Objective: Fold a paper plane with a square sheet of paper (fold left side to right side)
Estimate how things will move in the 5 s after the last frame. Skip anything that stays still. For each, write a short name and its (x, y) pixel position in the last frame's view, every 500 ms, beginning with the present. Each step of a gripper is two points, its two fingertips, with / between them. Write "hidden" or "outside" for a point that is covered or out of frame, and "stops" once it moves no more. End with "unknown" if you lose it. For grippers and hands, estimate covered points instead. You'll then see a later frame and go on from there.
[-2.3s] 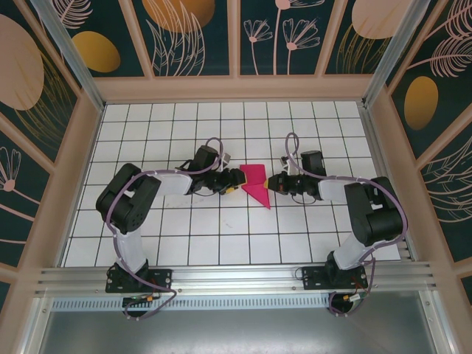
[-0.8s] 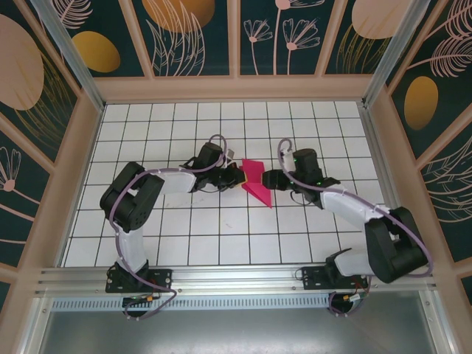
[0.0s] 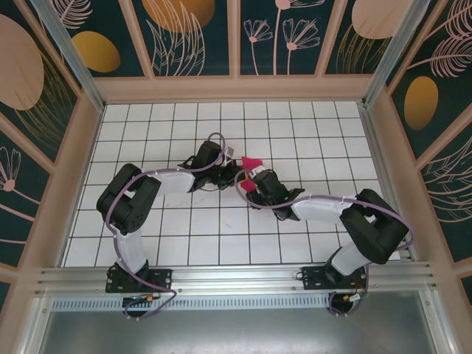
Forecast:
robot's left gripper: (246, 178)/(247, 178) (246, 178)/(247, 178) (243, 179)/(249, 175) (238, 173)/(247, 169) (244, 186)/(251, 182) (248, 185)/(256, 180) stops
robot's right gripper: (252, 195)/(264, 188) (256, 194)/(264, 190) (256, 194)/(259, 193) (257, 197)/(260, 196) (261, 196)/(262, 195) (260, 197)/(262, 197) (261, 198)/(262, 198) (261, 196)/(262, 196) (259, 194)/(263, 194) (264, 183)/(271, 184) (262, 187)/(266, 188)

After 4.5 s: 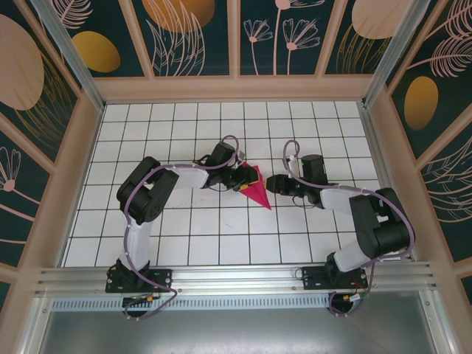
robot's right gripper: (264, 183)/(271, 184) (262, 187)/(265, 188) (262, 188)/(263, 188) stops

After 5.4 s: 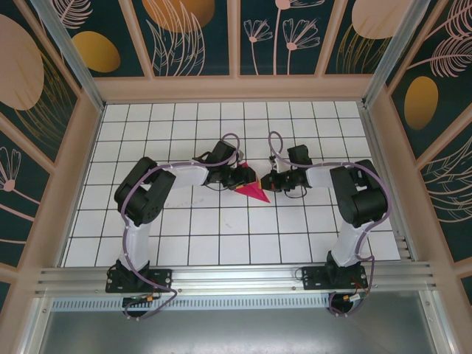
robot's left gripper: (245, 184)/(254, 180) (237, 173)/(248, 168) (229, 179)/(235, 176) (233, 184)/(238, 181) (234, 186)/(238, 184) (234, 186)/(238, 184) (234, 186)/(238, 184) (233, 186)/(239, 183) (236, 177)/(242, 175) (241, 183)/(248, 181) (241, 184)/(247, 182)
robot's right gripper: (259, 186)/(259, 186) (258, 191)/(259, 191) (250, 192)/(250, 192) (248, 193)/(248, 194) (248, 193)/(249, 193) (252, 192)/(252, 193) (253, 195)/(253, 195) (251, 195)/(252, 195) (251, 195)/(252, 195) (251, 195)/(252, 195) (253, 191)/(257, 193)

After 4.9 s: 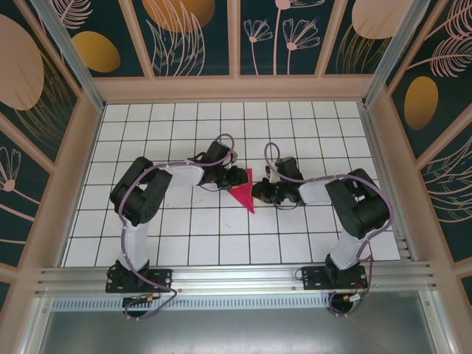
robot's left gripper: (241, 184)/(247, 182) (241, 184)/(247, 182) (241, 184)/(247, 182) (241, 184)/(247, 182) (241, 184)/(247, 182) (241, 184)/(247, 182) (241, 184)/(247, 182) (241, 184)/(247, 182) (239, 182)/(245, 180) (238, 175)/(245, 172) (223, 152)/(230, 149)
robot's right gripper: (251, 194)/(253, 195) (250, 188)/(256, 190) (242, 199)/(247, 201) (244, 202)/(249, 204) (244, 205)/(249, 206) (247, 207)/(250, 208) (253, 214)/(255, 214) (248, 207)/(251, 207) stops

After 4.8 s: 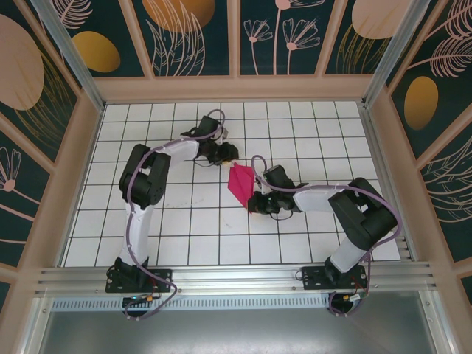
robot's left gripper: (230, 160)/(237, 157) (226, 165)/(232, 163) (245, 193)/(250, 191) (250, 195)/(255, 192) (249, 192)/(255, 190) (247, 182)/(253, 180) (235, 160)/(243, 157) (214, 137)/(226, 133) (199, 170)/(211, 165) (215, 183)/(224, 179) (229, 177)/(238, 172)
robot's right gripper: (249, 209)/(250, 209) (249, 209)/(250, 209) (249, 209)/(250, 209) (249, 209)/(250, 209) (249, 209)/(250, 209) (249, 208)/(250, 208) (248, 208)/(250, 208) (247, 207)/(250, 207) (245, 190)/(257, 190) (266, 174)/(281, 178) (255, 176)/(266, 179)

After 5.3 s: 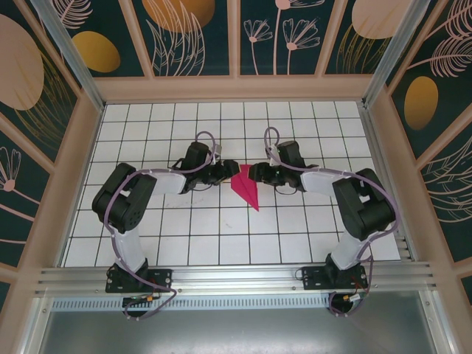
pink folded paper: (246, 183) (246, 183) (246, 183) (247, 175) (247, 162) (249, 155) (251, 152) (253, 149) (260, 154) (254, 173) (251, 178)
robot's left gripper: (231, 175)/(240, 170) (233, 177)/(242, 172) (238, 175)/(246, 170) (244, 173)/(246, 172) (244, 158)/(244, 158) (245, 135)/(245, 135) (247, 137)/(247, 137) (244, 141)/(248, 139) (192, 136)/(209, 133) (169, 146)/(188, 140) (176, 149)/(196, 143)
robot's right gripper: (249, 174)/(258, 176) (252, 176)/(252, 177) (255, 177)/(255, 177) (254, 176)/(257, 177) (267, 160)/(281, 165) (263, 168)/(268, 170) (255, 168)/(258, 171) (257, 167)/(258, 167) (264, 162)/(265, 162) (257, 188)/(259, 186) (240, 196)/(255, 189)

